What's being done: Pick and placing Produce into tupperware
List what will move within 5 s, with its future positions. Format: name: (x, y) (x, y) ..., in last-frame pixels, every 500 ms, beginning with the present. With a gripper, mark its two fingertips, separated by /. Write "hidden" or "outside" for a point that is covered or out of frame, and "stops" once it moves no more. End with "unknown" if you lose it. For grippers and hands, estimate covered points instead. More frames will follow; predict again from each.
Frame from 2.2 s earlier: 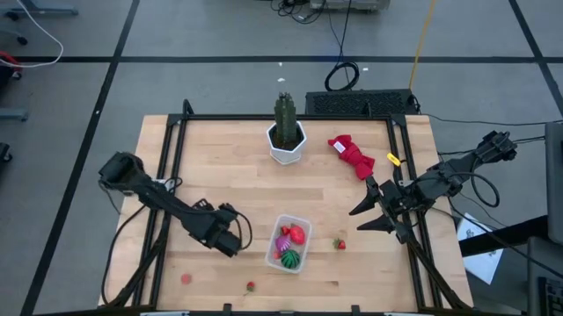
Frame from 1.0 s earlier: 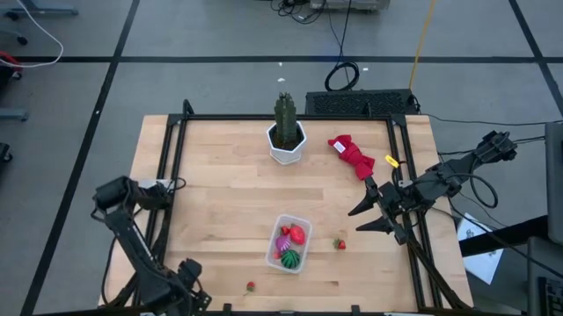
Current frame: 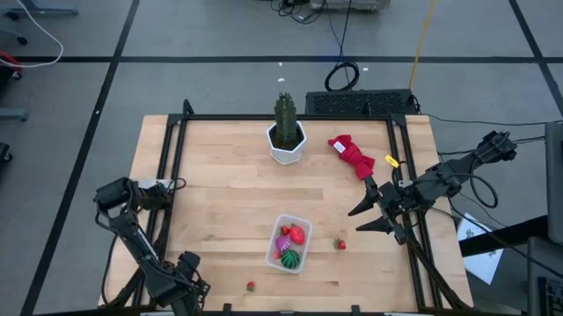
small pink toy fruit: hidden hidden hidden hidden hidden hidden hidden hidden hidden (217, 249) (252, 248)
robot's left gripper: (175, 275)/(194, 286) (179, 279)/(198, 289) (181, 276)/(198, 289) (181, 277)/(198, 289) (177, 278)/(195, 290) (182, 278)/(193, 285) (184, 280)/(191, 284) (190, 279)/(195, 283) (205, 272)/(210, 275) (237, 251)/(241, 255) (273, 239)/(277, 244)
robot's right gripper: (356, 229)/(349, 216) (355, 229)/(348, 216) (347, 234)/(342, 221) (347, 237)/(341, 224) (347, 237)/(341, 224) (347, 237)/(341, 224) (347, 237)/(341, 224) (347, 237)/(341, 224) (347, 237)/(341, 224) (347, 237)/(341, 224) (360, 224)/(353, 210)

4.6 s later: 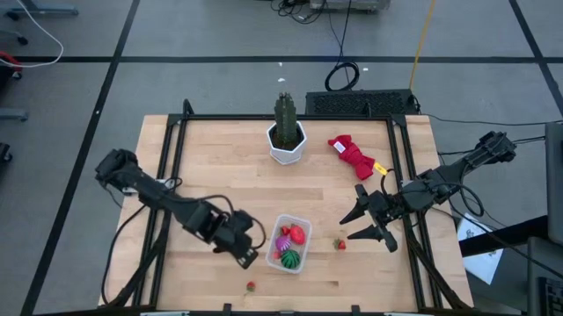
small pink toy fruit: (217, 249) (260, 248) hidden (298, 243) (298, 244) hidden (295, 247) stops
robot's left gripper: (244, 246)/(248, 251) (280, 238)/(284, 244) (287, 232)/(290, 238) (288, 230)/(291, 236) (290, 230)/(294, 238) (287, 229)/(292, 241) (254, 237)/(260, 251) (214, 222)/(223, 233) (204, 214)/(214, 223) stops
robot's right gripper: (347, 237)/(341, 224) (364, 217)/(357, 203) (369, 208)/(362, 193) (363, 212)/(357, 197) (363, 212)/(357, 197) (363, 212)/(357, 197) (360, 219)/(354, 205) (351, 258)/(349, 246) (347, 253)/(348, 242) (343, 245)/(346, 235) (339, 246)/(342, 235)

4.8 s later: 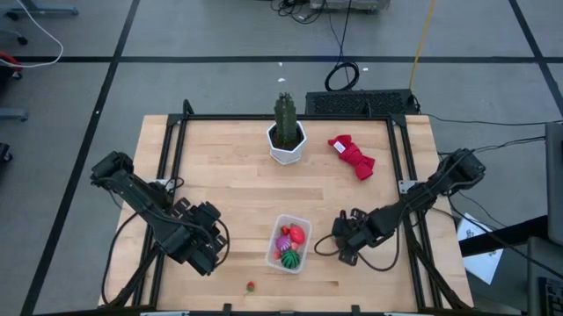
toy strawberry: hidden hidden hidden hidden hidden hidden hidden hidden (323, 250) (306, 251) hidden
robot's right gripper: (341, 245)/(344, 235) (338, 245)/(341, 235) (337, 246)/(339, 236) (336, 247)/(338, 236) (337, 245)/(338, 234) (335, 244)/(337, 233) (334, 243)/(335, 234) (334, 242)/(335, 235) (321, 258)/(320, 250) (303, 250)/(302, 242) (289, 250)/(287, 242)

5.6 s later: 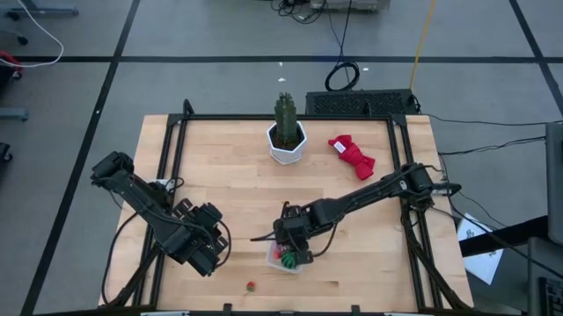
robot's left gripper: (207, 214)/(216, 224) (208, 215)/(217, 225) (208, 215)/(217, 225) (208, 215)/(217, 225) (211, 218)/(220, 228) (243, 270)/(247, 283) (250, 292)/(257, 303) (250, 282)/(258, 292) (249, 281)/(258, 290) (246, 283)/(255, 292) (241, 276)/(249, 285)
robot's right gripper: (289, 245)/(288, 237) (286, 246)/(284, 238) (286, 246)/(284, 237) (287, 248)/(284, 236) (288, 255)/(284, 241) (317, 279)/(309, 264) (326, 268)/(320, 253) stops

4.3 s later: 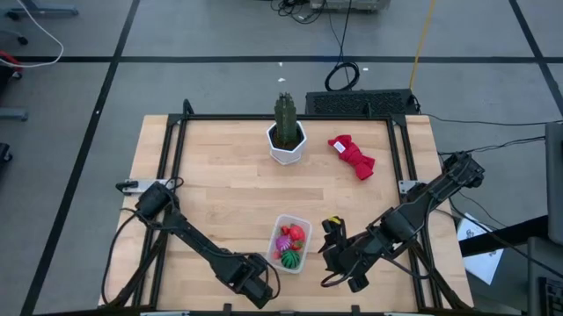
robot's left gripper: (246, 283)/(255, 292) (244, 280)/(252, 289) (238, 270)/(246, 279) (237, 265)/(244, 275) (238, 266)/(246, 276) (239, 266)/(246, 276) (240, 268)/(244, 273) (241, 267)/(245, 272) (243, 261)/(247, 266) (246, 259)/(249, 264) (257, 248)/(261, 254)
robot's right gripper: (325, 268)/(319, 253) (325, 269)/(318, 254) (324, 270)/(318, 255) (322, 272)/(316, 256) (322, 272)/(316, 256) (322, 272)/(316, 256) (322, 272)/(316, 256) (322, 272)/(316, 256) (324, 262)/(318, 246) (333, 244)/(329, 228) (342, 224)/(341, 209)

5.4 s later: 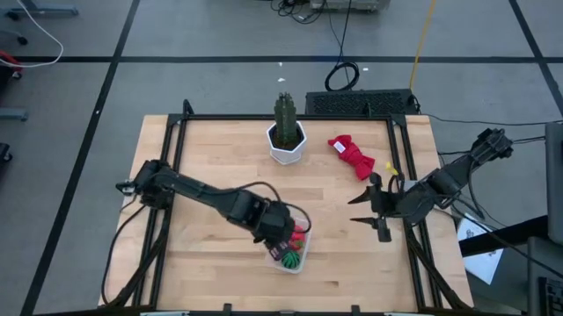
robot's left gripper: (274, 234)/(278, 240) (289, 227)/(293, 232) (290, 230)/(294, 235) (291, 228)/(295, 234) (291, 228)/(295, 234) (291, 228)/(295, 234) (291, 230)/(294, 236) (291, 230)/(295, 236) (291, 230)/(295, 236) (291, 230)/(295, 236) (297, 228)/(301, 234)

